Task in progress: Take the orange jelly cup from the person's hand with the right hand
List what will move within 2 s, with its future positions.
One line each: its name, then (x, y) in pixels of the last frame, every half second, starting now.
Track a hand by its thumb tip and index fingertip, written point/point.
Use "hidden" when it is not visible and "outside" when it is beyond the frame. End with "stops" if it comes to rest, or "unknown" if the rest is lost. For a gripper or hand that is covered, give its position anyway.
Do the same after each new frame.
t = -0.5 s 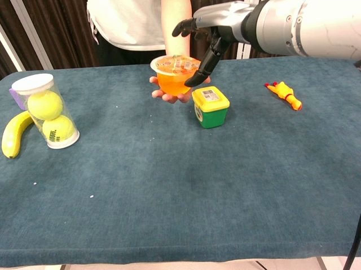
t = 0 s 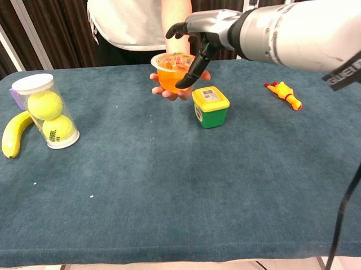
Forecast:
orange jelly cup: (174, 71) (173, 75) (183, 43) (307, 91) (279, 161)
right hand (robot): (177, 86)/(167, 37) (160, 88)/(156, 58) (170, 56)/(165, 21) (300, 110)/(279, 70) (285, 179)/(254, 126)
hand (human) on the left: (208, 76)/(184, 98) (206, 76)/(182, 101) (212, 70)/(187, 91) (209, 66)/(183, 88) (208, 64)/(183, 86)

